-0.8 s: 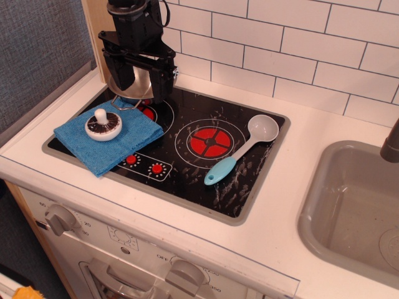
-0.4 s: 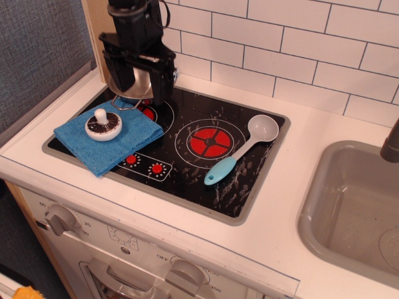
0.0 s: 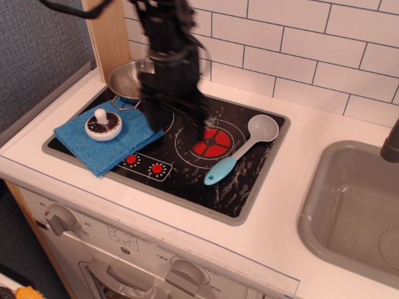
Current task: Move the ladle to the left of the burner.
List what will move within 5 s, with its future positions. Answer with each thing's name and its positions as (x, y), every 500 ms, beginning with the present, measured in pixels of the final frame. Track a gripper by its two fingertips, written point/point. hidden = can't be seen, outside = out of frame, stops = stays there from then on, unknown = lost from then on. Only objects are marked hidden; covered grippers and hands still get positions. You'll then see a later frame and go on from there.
white ladle with blue handle: (243, 148) (243, 148) (242, 148) (241, 147) (231, 135) (206, 102) (195, 100) (193, 102) stops
black robot gripper: (156, 130)/(194, 145) (185, 159)/(220, 177) (202, 174)/(230, 191) (202, 172)/(219, 182) (193, 160)/(210, 170) (174, 127)/(191, 135) (163, 125)/(191, 134) (157, 112)/(194, 123) (156, 106)/(193, 118) (154, 105)/(192, 117) (153, 104)/(190, 116)

